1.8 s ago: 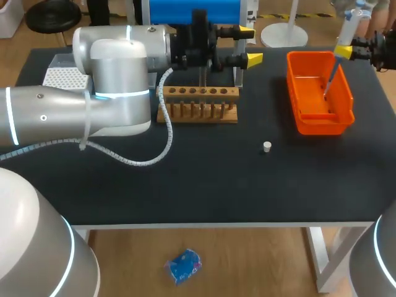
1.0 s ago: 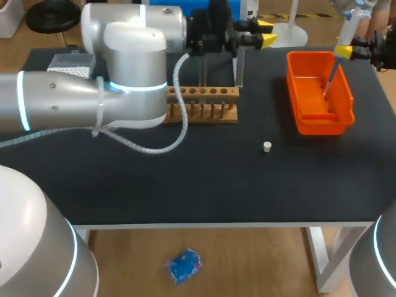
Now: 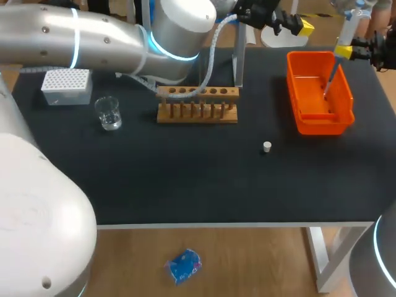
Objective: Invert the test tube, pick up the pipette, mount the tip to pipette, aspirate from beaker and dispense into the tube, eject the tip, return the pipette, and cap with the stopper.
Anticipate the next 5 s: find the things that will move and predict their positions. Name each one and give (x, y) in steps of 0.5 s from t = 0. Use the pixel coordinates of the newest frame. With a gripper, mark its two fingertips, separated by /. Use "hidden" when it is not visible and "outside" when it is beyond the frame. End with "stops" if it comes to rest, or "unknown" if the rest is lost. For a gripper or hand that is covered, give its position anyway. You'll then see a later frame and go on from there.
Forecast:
robot's left gripper: (313, 30)/(313, 30) (316, 24)/(316, 24) (318, 25)/(318, 25) (324, 18)/(324, 18) (339, 1)/(339, 1) (347, 2)/(347, 2) (350, 2)/(350, 2) (350, 2)/(350, 3) (351, 5)/(351, 5) (352, 7)/(352, 7) (352, 10)/(352, 10)

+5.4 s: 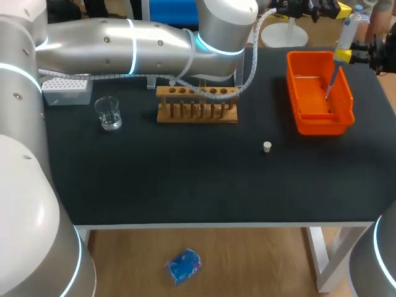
white and blue pipette: (346, 41) (346, 43) (347, 41) (347, 39) (348, 37) (348, 35) (340, 32) (330, 40) (311, 54) (280, 71) (253, 85)
robot's left gripper: (351, 12)/(351, 12) (350, 13)/(350, 13) (350, 16)/(350, 16) (351, 10)/(351, 10) outside outside (290, 16)/(293, 23) (284, 10)/(295, 34) (257, 15)/(272, 38) (221, 40)/(235, 64) (189, 45)/(200, 69)
robot's right gripper: (333, 51)/(333, 45) (333, 51)/(333, 46) (333, 52)/(333, 46) (333, 49)/(333, 44) (334, 47)/(334, 42) (334, 45)/(333, 39) (322, 43)/(321, 36) (323, 44)/(322, 37) (299, 66)/(297, 59) (266, 86)/(264, 79) (240, 101)/(238, 94)

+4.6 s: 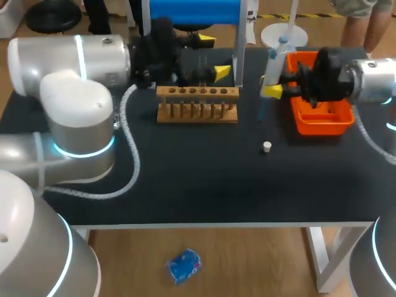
white and blue pipette: (273, 74) (248, 88) (246, 88) (225, 87) (209, 83) (201, 79) (198, 77) (197, 77) stops
robot's left gripper: (215, 43)/(228, 67) (184, 46)/(194, 70) (181, 49)/(192, 73) (185, 52)/(193, 76) (192, 53)/(199, 76) (195, 55)/(202, 76) (197, 57)/(203, 75) (198, 60)/(201, 71) (200, 63)/(202, 71) stops
robot's right gripper: (261, 89)/(258, 82) (237, 101)/(235, 94) (236, 101)/(234, 94) (214, 102)/(212, 95) (198, 96)/(196, 90) (191, 93)/(188, 87) (188, 92)/(185, 86) stops

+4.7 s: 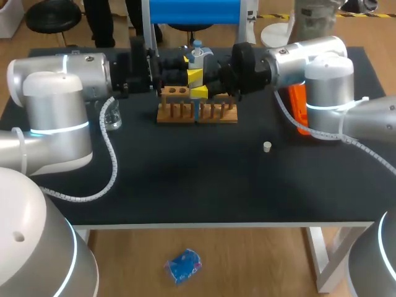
white and blue pipette: (197, 77) (195, 72) (193, 68) (193, 66) (194, 67) (196, 67) (199, 70) (192, 69) (181, 62) (175, 51) (171, 43)
robot's left gripper: (201, 64)/(202, 70) (200, 64)/(202, 70) (193, 55)/(195, 61) (190, 51)/(193, 57) (194, 53)/(196, 59) (196, 51)/(198, 57) (200, 53)/(202, 59) (194, 53)/(195, 59) (182, 48)/(185, 53) (169, 33)/(174, 36) (173, 31)/(178, 34)
robot's right gripper: (188, 92)/(185, 86) (188, 92)/(185, 86) (196, 97)/(186, 79) (210, 96)/(201, 77) (208, 100)/(199, 80) (201, 101)/(191, 82) (199, 99)/(189, 80) (210, 93)/(202, 73) (231, 96)/(224, 74) (245, 88)/(243, 66) (245, 89)/(246, 66)

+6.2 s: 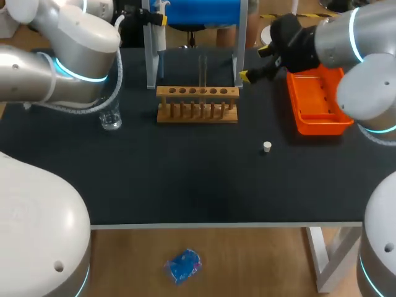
white and blue pipette: (161, 31) (160, 25) (158, 20) (159, 16) (159, 17) (160, 17) (161, 18) (163, 22) (165, 25) stops
robot's left gripper: (159, 17)/(165, 18) (159, 11)/(165, 13) (156, 5)/(162, 6) (158, 1)/(164, 2) (158, 2)/(165, 3) (159, 2)/(166, 3) (160, 5)/(167, 5) (160, 11)/(167, 11) (161, 13)/(168, 14) (161, 15)/(170, 16) (161, 16)/(172, 17)
robot's right gripper: (240, 75)/(256, 55) (227, 57)/(242, 37) (216, 49)/(232, 31) stops

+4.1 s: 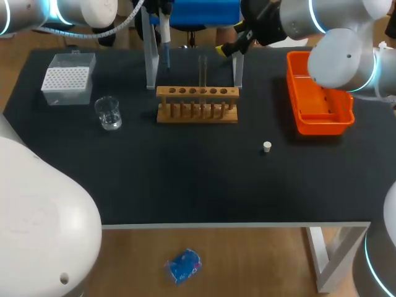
robot's left gripper: (161, 13)/(168, 14) (161, 16)/(171, 17) (161, 16)/(172, 17) (160, 18)/(182, 21) (161, 23)/(183, 36) (171, 33)/(185, 55) (172, 43)/(183, 65) (173, 46)/(183, 68) (174, 40)/(183, 60) (181, 40)/(188, 59) (182, 41)/(189, 60)
robot's right gripper: (217, 50)/(232, 31) (217, 50)/(232, 31) (217, 50)/(232, 31) (217, 50)/(232, 31) (217, 50)/(232, 31) (218, 53)/(231, 34) (248, 68)/(255, 46) (251, 70)/(258, 49) (276, 93)/(281, 71) (284, 118)/(287, 94) (287, 119)/(290, 95)

